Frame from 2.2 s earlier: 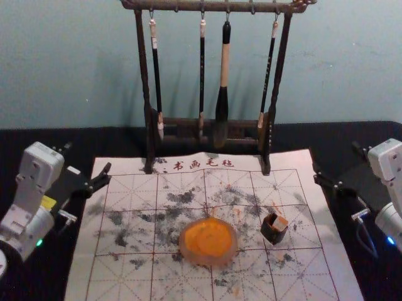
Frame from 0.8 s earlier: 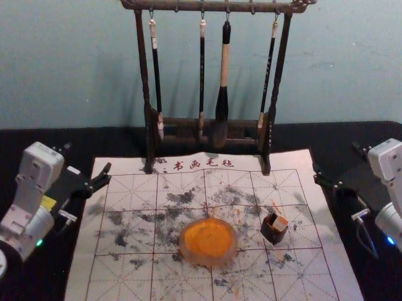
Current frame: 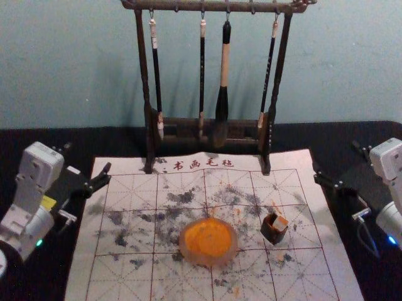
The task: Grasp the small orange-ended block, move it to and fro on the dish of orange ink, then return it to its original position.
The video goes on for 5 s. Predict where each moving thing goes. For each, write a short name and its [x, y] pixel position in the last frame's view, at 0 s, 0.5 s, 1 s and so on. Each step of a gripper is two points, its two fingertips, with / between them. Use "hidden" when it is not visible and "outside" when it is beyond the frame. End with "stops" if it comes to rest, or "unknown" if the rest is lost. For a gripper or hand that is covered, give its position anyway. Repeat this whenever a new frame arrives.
robot's right gripper: [317, 163]/[353, 143] [316, 166]/[352, 143] [288, 203]/[320, 174] [272, 232]/[299, 200] [270, 233]/[296, 203] [270, 231]/[296, 201] [270, 230]/[295, 203] [275, 223]/[289, 209] [282, 219]/[286, 215] [282, 219]/[286, 215] [281, 216]/[285, 212]

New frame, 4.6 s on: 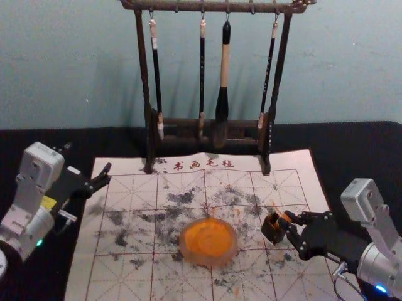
small orange-ended block: [280, 225] [280, 221] [273, 203] [259, 197] [237, 216] [224, 235] [216, 234] [221, 226] [224, 233] [217, 243] [209, 240]
robot's right gripper: [282, 218]/[285, 214] [283, 214]/[286, 210] [287, 191]/[291, 187] [261, 187]/[264, 183] [237, 209]/[239, 204] [224, 231]/[226, 225] [216, 230]/[217, 225] [220, 214]/[222, 209] [228, 227]/[229, 222] [218, 237]/[219, 231] [209, 234]/[211, 229]

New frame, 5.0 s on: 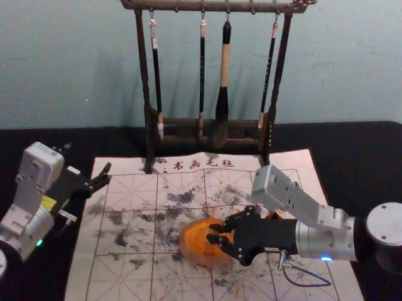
small orange-ended block: [209, 240] [209, 230] [211, 233] [213, 236] [215, 237] [217, 232] [220, 227] [218, 230] [212, 238] [208, 234] [214, 231]
robot's right gripper: [209, 234]/[211, 229] [209, 223]/[211, 218] [218, 218]/[220, 214] [221, 227]/[222, 222] [212, 232]/[214, 226] [209, 224]/[211, 219] [217, 216]/[218, 211] [221, 221]/[223, 216] [212, 232]/[214, 226] [207, 229]/[208, 224] [212, 218]/[214, 214]

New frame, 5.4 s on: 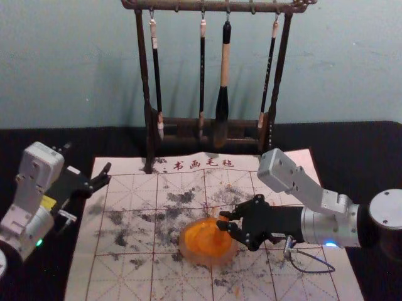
small orange-ended block: [220, 228] [215, 240] [210, 234] [215, 229] [220, 227] [229, 221] [251, 208] [278, 208] [290, 209] [288, 211] [285, 216]
robot's right gripper: [219, 221]/[221, 216] [215, 234]/[216, 228] [209, 228]/[211, 223] [214, 219]/[216, 214] [221, 221]/[223, 216] [224, 213]/[225, 208] [257, 194]/[259, 189] [289, 196]/[292, 191] [292, 200]/[295, 196] [291, 202]/[294, 198] [287, 206]/[290, 202]

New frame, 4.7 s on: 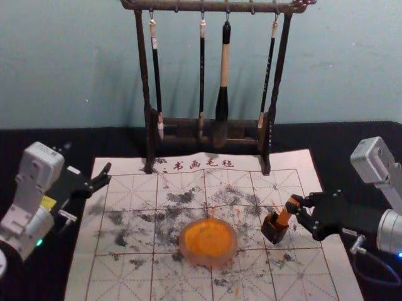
small orange-ended block: [287, 212] [283, 218] [281, 221] [280, 224] [279, 225] stops
robot's right gripper: [290, 203]/[292, 199] [286, 209]/[289, 205] [283, 213]/[286, 209] [280, 215]/[283, 211] [279, 218]/[281, 214] [279, 219]/[282, 215] [279, 219]/[282, 215] [277, 221]/[282, 214] [271, 228]/[286, 206] [269, 233]/[290, 202] [278, 182]/[307, 154]

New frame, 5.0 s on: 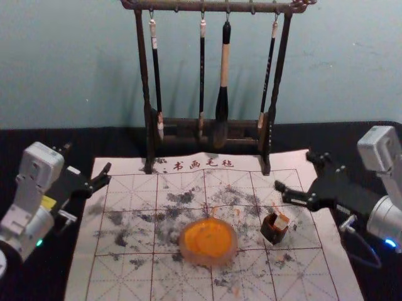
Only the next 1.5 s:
robot's right gripper: [278, 182]/[307, 154] [306, 188]/[340, 165] [311, 193]/[345, 172] [310, 193]/[344, 172]

